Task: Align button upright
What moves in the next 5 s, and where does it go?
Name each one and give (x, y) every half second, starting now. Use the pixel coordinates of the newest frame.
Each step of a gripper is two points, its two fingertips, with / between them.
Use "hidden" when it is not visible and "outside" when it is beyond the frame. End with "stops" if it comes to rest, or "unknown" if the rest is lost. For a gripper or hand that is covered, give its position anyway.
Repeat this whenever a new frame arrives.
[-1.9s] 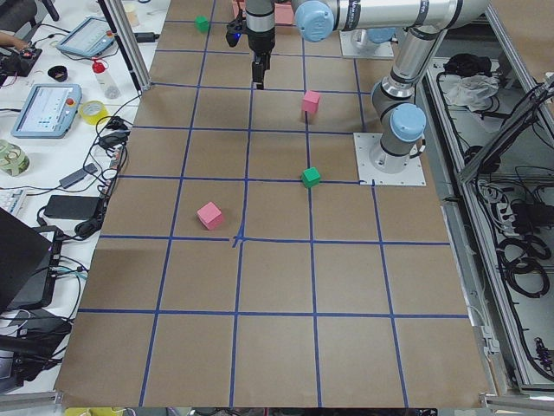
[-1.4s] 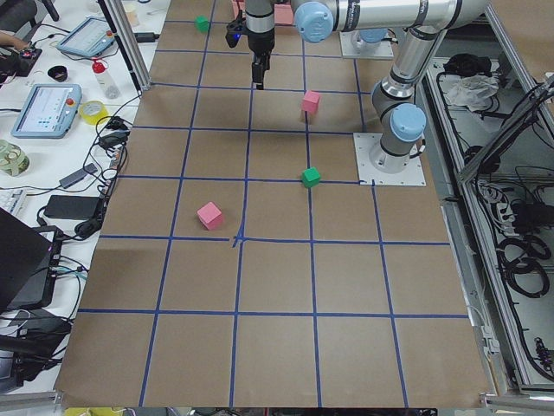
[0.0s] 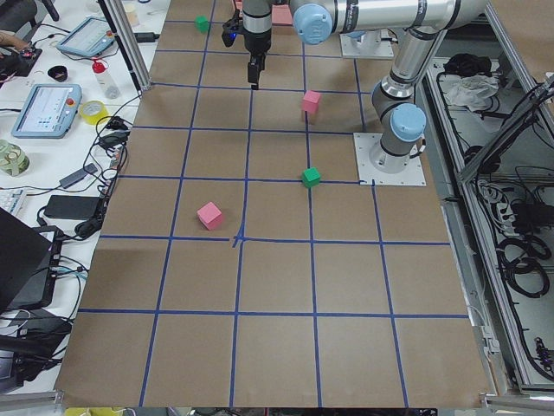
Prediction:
robot's right gripper: outside outside (264, 1)/outside (265, 4)/outside (265, 6)/outside (266, 8)/outside (266, 10)/(266, 1) (266, 11)/(266, 2) (266, 10)/(266, 6) (264, 5)/(264, 1) outside

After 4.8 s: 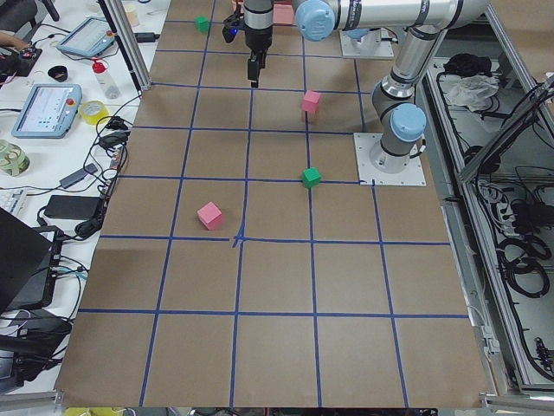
robot's left gripper: (255, 88)/(261, 70) (256, 89)/(262, 71) (257, 90)/(263, 72) (257, 93)/(263, 75) (255, 95)/(261, 77) (254, 99)/(260, 81) stops
robot's right gripper: outside outside (238, 28)/(238, 24) (239, 68)/(239, 64) (242, 89)/(242, 85) (245, 91)/(245, 87) (247, 91)/(247, 86) (250, 92)/(249, 87) (251, 92)/(250, 87) (249, 82)/(248, 70) (249, 30)/(247, 18)

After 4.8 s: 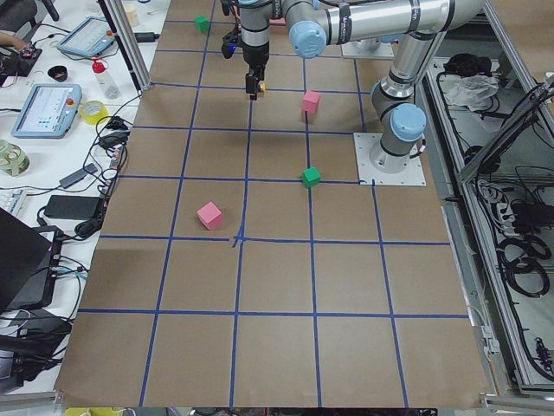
robot's left gripper: (254, 101)/(260, 83) (255, 101)/(261, 83) (251, 101)/(255, 82) (249, 89)/(252, 71) (247, 88)/(250, 71) (250, 93)/(253, 77) (254, 98)/(257, 82) (260, 99)/(261, 86) (261, 90)/(260, 83) (262, 75)/(259, 68) (263, 66)/(257, 60)
robot's right gripper: (248, 51)/(246, 38) outside outside outside outside stops

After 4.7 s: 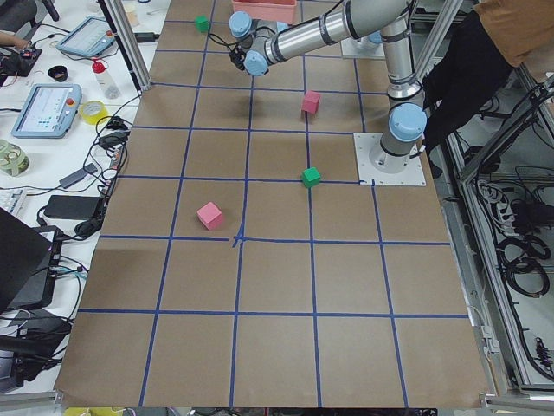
yellow-capped push button: hidden hidden (249, 65) (250, 69) (252, 75) (255, 77) (255, 77) hidden hidden hidden hidden
robot's left gripper: (263, 71)/(259, 64) (261, 63)/(254, 58) (257, 63)/(249, 60) (255, 68)/(246, 66) (258, 74)/(249, 72) (260, 75)/(252, 74) (261, 75)/(252, 74) (265, 76)/(249, 74) (258, 71)/(241, 69) (240, 86)/(222, 74) (226, 105)/(221, 88)

